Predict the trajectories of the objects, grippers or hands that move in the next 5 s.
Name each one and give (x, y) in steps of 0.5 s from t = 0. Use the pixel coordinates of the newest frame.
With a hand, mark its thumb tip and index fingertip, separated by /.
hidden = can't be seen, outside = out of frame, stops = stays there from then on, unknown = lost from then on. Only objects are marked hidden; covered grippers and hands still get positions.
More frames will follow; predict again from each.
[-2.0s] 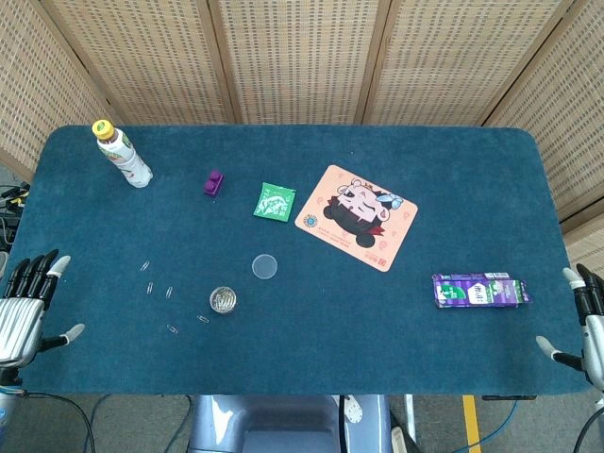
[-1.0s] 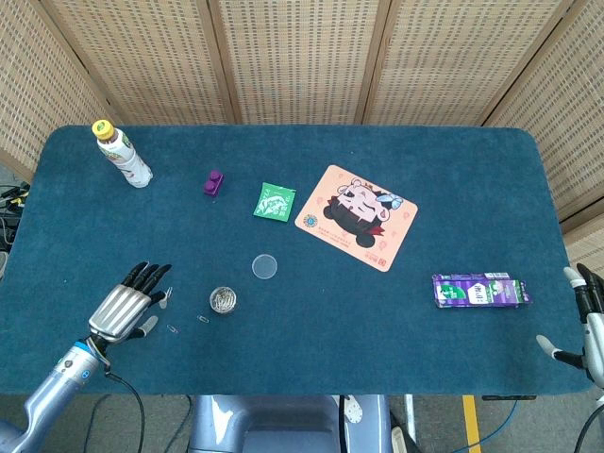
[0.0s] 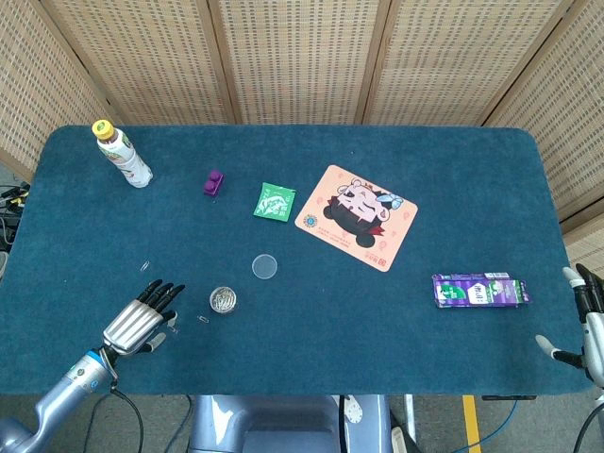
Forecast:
silver paper clip: (173, 328) (173, 328) (171, 331) (170, 323) (187, 301) (216, 293) (218, 298) stops
left robot hand: (163, 335)/(171, 325) (167, 333)/(172, 325) (167, 333)/(170, 328) (168, 323)/(169, 319) (186, 301)/(185, 297) (212, 293)/(213, 290) (214, 298)/(216, 294) (217, 305)/(237, 263) (175, 291)/(187, 263) (139, 290)/(147, 267) (138, 290)/(146, 268)

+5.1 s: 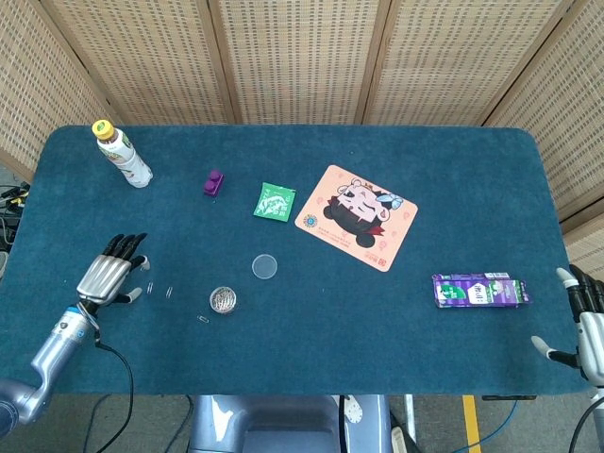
silver paper clip: (150, 288) (151, 288) (153, 288) (153, 288) (153, 288) (153, 288) (153, 288) (153, 288) (154, 289) (153, 287) (168, 285)
left robot hand: (140, 290)/(147, 268) (146, 290)/(154, 270) (155, 292)/(162, 271) (153, 294)/(161, 275) (143, 294)/(150, 279) (148, 291)/(154, 278) (151, 290)/(157, 280) (153, 290)/(155, 284) (152, 290)/(153, 287) (151, 288)/(152, 285) (165, 285)/(167, 282)

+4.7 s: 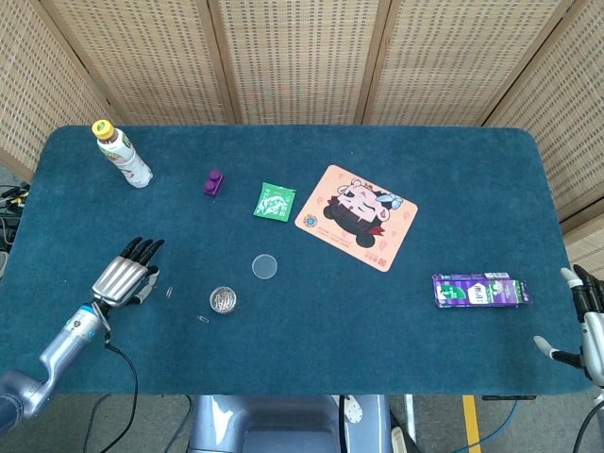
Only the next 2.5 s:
silver paper clip: (152, 286) (178, 284) (208, 293) (217, 298) (222, 300) (223, 300)
left robot hand: (150, 287)/(151, 283) (175, 285)/(177, 281) (205, 294)/(207, 290) (213, 299)/(215, 295) (215, 305)/(233, 270) (181, 292)/(192, 233)

